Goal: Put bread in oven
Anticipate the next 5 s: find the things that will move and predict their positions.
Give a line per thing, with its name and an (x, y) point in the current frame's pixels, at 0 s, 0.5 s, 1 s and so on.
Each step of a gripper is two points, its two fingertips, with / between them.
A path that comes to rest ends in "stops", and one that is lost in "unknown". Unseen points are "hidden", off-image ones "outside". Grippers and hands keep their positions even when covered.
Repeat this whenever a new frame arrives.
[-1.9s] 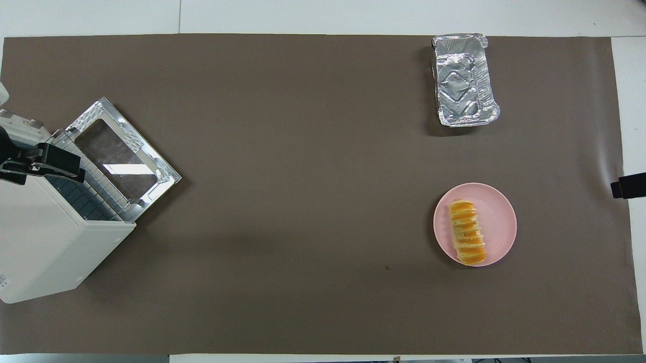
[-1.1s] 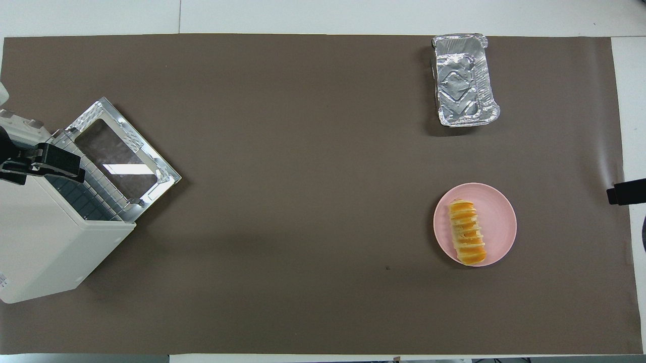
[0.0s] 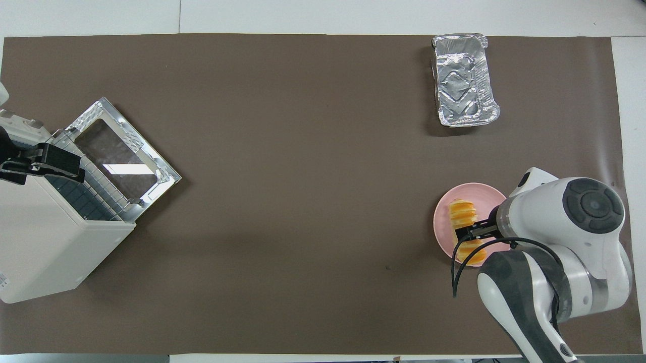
golden ridged bread: (467, 232) (467, 232) (467, 232) (468, 231) (478, 215) (493, 169) (495, 112) (484, 85) (477, 72) (464, 68) (456, 69)
robot's right gripper: (503, 223)/(465, 233) (490, 216)/(454, 226) (485, 211)/(450, 221) (476, 213)/(454, 220) (469, 215)/(465, 216) (501, 146)/(496, 147) (497, 91)/(492, 92) (481, 72)/(476, 72) (482, 54)/(478, 55) (469, 51)/(465, 52) (467, 52)/(453, 55)

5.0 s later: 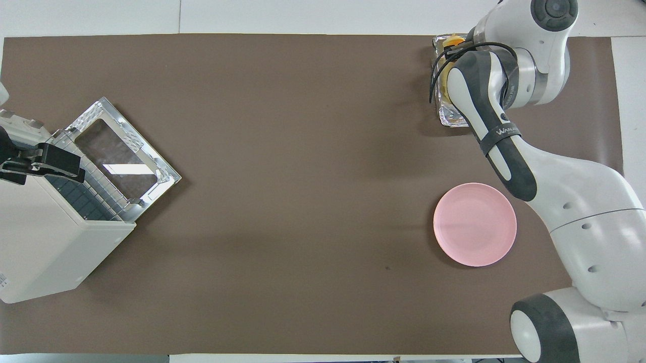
golden ridged bread: (455, 70) (452, 70) (452, 71) (452, 71) (452, 71) (451, 73) (426, 82) (334, 108) (282, 142) (272, 156) (273, 157)
aluminium foil tray: (464, 81) (464, 81) (464, 81) (464, 81) (464, 81) (464, 83) (439, 88) (340, 117) (285, 153) (277, 169) (278, 170)
robot's right gripper: (468, 52)/(451, 56) (486, 59)/(451, 67) (516, 51)/(479, 61) (505, 65)/(471, 74) (494, 75)/(479, 79) (486, 77)/(485, 77) (474, 85)/(473, 85) (362, 115)/(361, 115) (306, 157)/(305, 157) (304, 166)/(301, 166) (334, 167)/(303, 166)

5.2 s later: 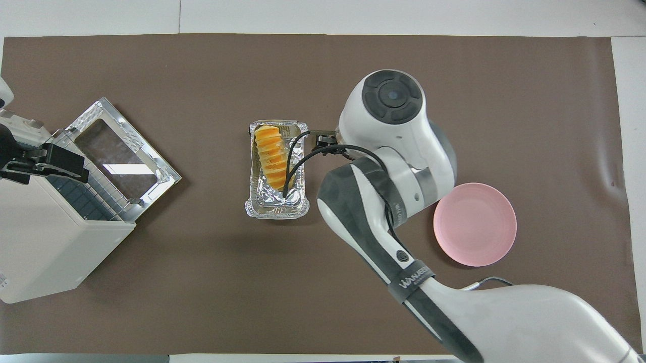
golden ridged bread: (273, 157) (273, 157) (273, 157) (273, 157) (271, 158) (213, 147) (132, 131) (83, 140) (57, 161) (56, 172) (60, 176)
aluminium foil tray: (278, 170) (278, 170) (278, 170) (278, 170) (277, 170) (219, 158) (134, 141) (89, 147) (64, 165) (61, 172) (65, 174)
robot's left gripper: (81, 175)/(26, 177) (228, 150)/(178, 156) (328, 159)/(290, 166) (325, 170)/(292, 175) (306, 171)/(303, 172) (268, 153)/(268, 153) (166, 119)/(166, 119) (118, 126)/(118, 126) (90, 147)/(89, 147) (89, 163)/(88, 163) (94, 170)/(93, 170)
robot's right gripper: (368, 154)/(328, 150) (483, 130)/(436, 133) (575, 142)/(523, 150) (621, 163)/(564, 171) (627, 165)/(569, 173) stops

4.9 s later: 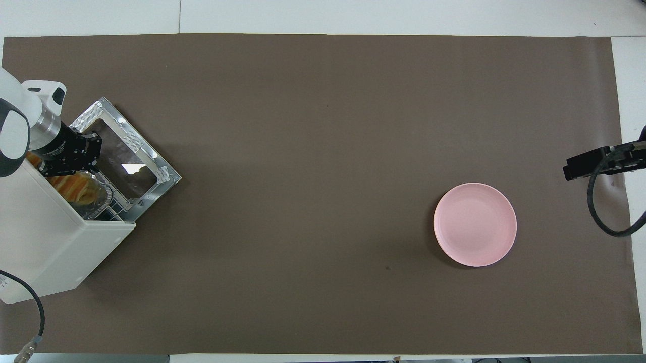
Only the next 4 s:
robot's left gripper: (94, 169)/(93, 170) (94, 169)/(94, 170) (91, 169)/(90, 169) (92, 154)/(72, 166) (87, 121)/(46, 143) (69, 127)/(18, 140) (47, 179)/outside (59, 173)/(2, 174) (62, 173)/(5, 175)

